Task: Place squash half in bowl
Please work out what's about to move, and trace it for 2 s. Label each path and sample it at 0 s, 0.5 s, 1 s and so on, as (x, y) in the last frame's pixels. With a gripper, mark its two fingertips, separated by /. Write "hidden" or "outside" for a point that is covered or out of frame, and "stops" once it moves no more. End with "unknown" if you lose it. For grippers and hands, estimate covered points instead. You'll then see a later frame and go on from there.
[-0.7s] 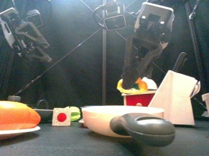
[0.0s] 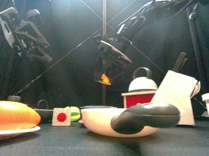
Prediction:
orange and yellow squash half: (104, 80) (99, 89) (94, 97) hidden hidden
robot's left gripper: (47, 56)/(42, 41) (48, 56)/(44, 41) (49, 57)/(46, 43) (48, 59)/(46, 45) (48, 60)/(45, 47)
robot's right gripper: (99, 75)/(109, 80) (94, 85)/(105, 87) (88, 93)/(99, 95) (89, 94)/(101, 96) (89, 82)/(101, 85)

